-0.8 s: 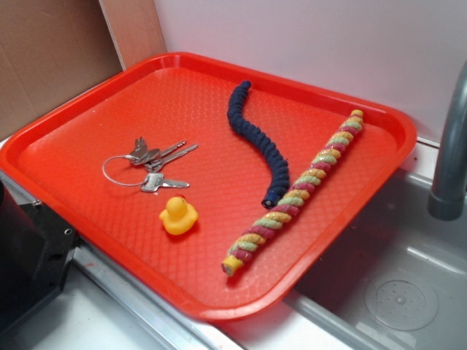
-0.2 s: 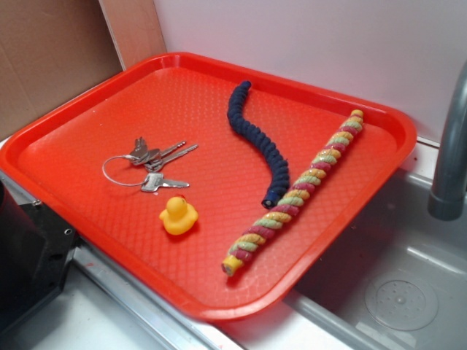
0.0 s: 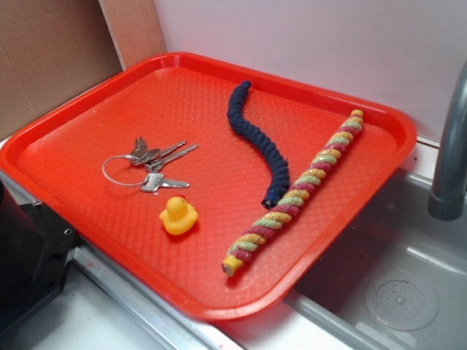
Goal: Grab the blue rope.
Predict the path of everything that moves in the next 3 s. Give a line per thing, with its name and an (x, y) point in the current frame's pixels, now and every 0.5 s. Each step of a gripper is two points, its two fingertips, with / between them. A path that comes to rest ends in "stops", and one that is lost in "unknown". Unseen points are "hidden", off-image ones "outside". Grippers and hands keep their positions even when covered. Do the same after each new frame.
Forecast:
dark blue rope: (260, 139) (260, 139) (261, 139) (263, 140) (265, 140) (262, 133) (242, 97)
robot's right gripper: outside (90, 28)/(160, 6) (173, 80)/(239, 58) (223, 137)/(284, 122) (245, 163)/(293, 150) (264, 164)/(288, 158) (245, 141)/(268, 140)

